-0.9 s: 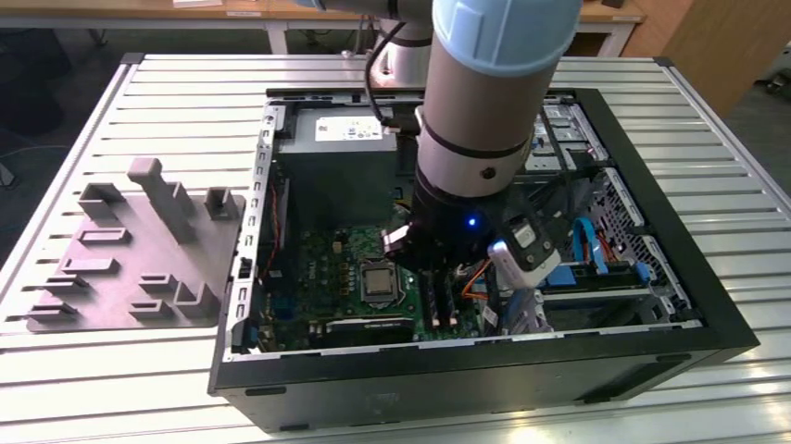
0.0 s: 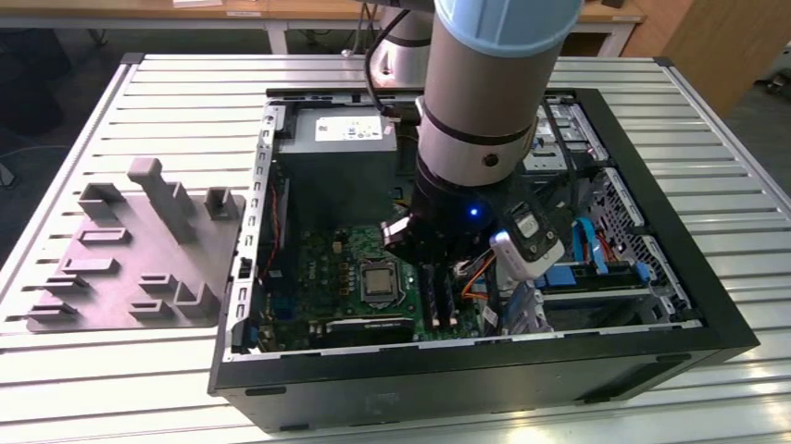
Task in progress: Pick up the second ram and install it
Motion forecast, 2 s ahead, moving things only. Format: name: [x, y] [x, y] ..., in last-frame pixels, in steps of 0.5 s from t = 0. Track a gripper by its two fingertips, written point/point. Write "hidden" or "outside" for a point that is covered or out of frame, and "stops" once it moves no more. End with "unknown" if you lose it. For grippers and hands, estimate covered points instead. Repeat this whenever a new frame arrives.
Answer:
gripper: [444, 282]/[444, 282] [442, 272]/[442, 272] [440, 263]/[440, 263] stops

